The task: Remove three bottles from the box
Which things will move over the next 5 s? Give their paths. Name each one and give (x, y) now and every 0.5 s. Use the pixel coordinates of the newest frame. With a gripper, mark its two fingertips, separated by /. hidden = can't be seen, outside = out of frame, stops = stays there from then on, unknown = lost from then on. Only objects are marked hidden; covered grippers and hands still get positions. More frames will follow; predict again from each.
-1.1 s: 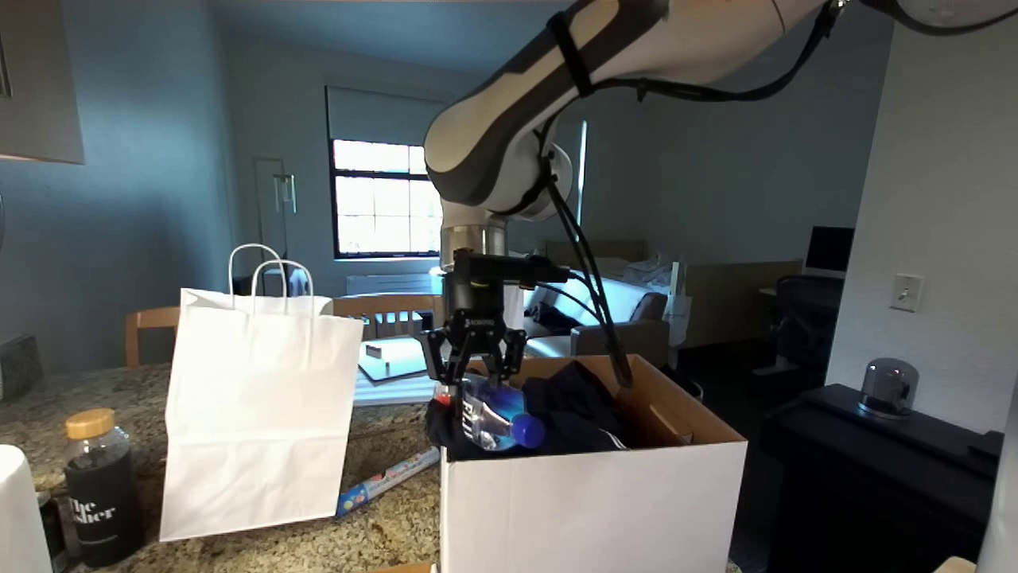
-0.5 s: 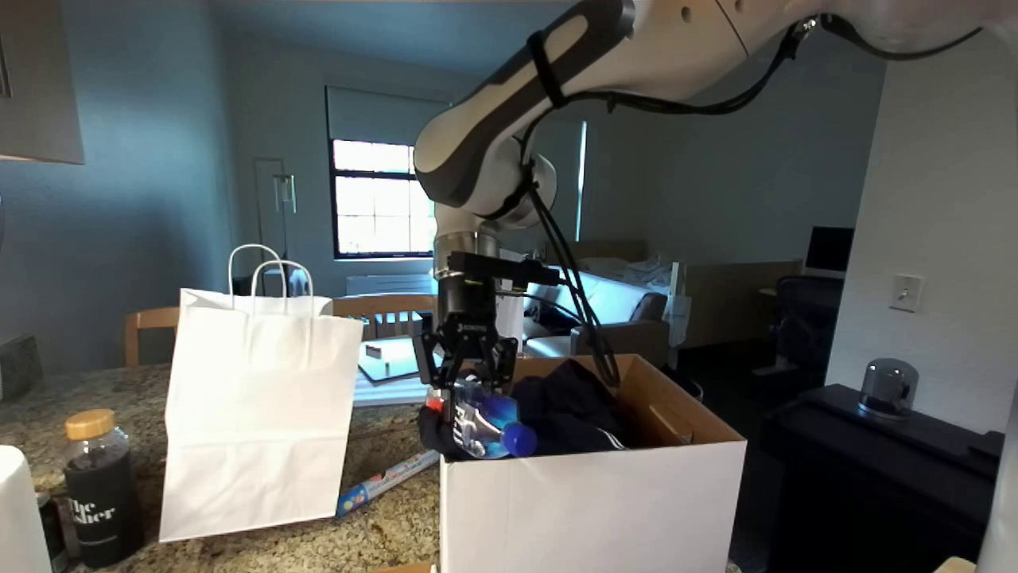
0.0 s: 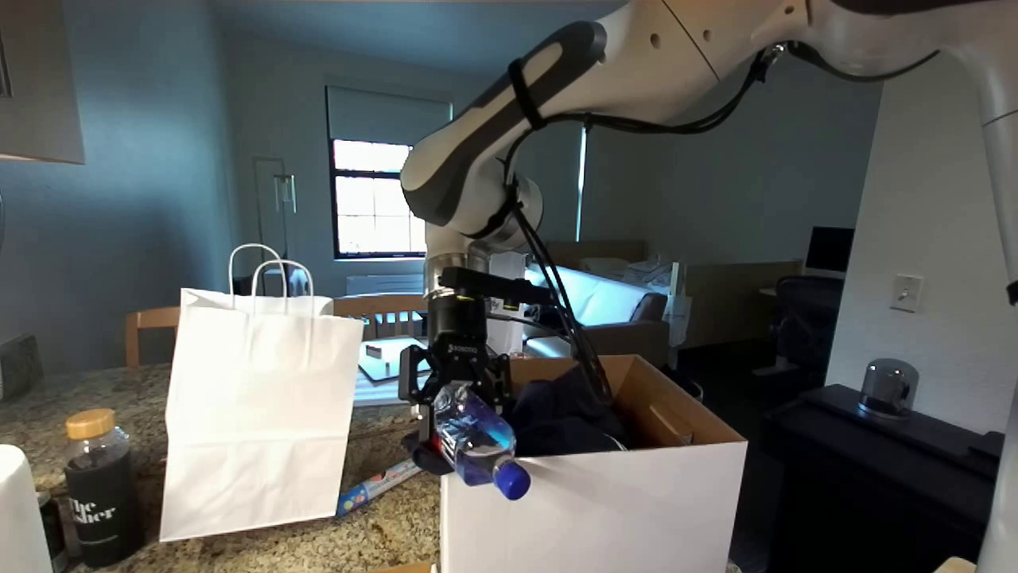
clear plastic bottle with blue cap: (469, 436) (461, 436) (450, 433) (422, 485) (393, 536) hidden hidden hidden hidden hidden hidden
dark garment with white stripes: (527, 427) (525, 428) (528, 428) (529, 427) (531, 427) (531, 427) (531, 427) (538, 427) (546, 429) stops
gripper: (489, 439)/(431, 442) (478, 442)/(437, 445) (464, 436)/(421, 438) (450, 458)/(402, 467) (442, 547)/outside (322, 537)/outside (326, 467)/(237, 487) (428, 428)/(361, 437) (481, 423)/(418, 431) (536, 440)/(472, 440) (539, 418)/(485, 403)

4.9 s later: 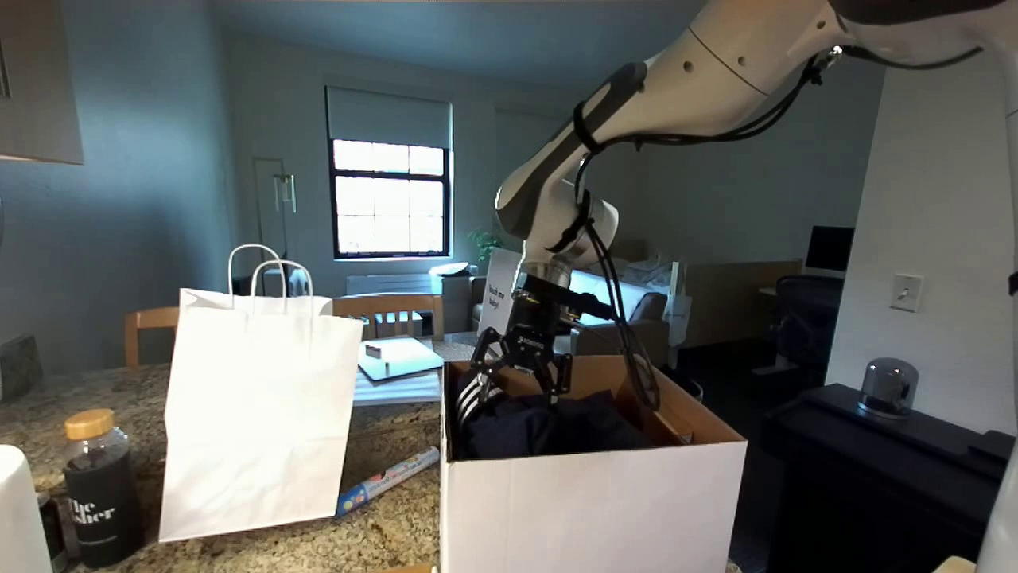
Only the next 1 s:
gripper: (540, 420)/(485, 406) (530, 402)/(475, 392) (578, 346)/(515, 337)

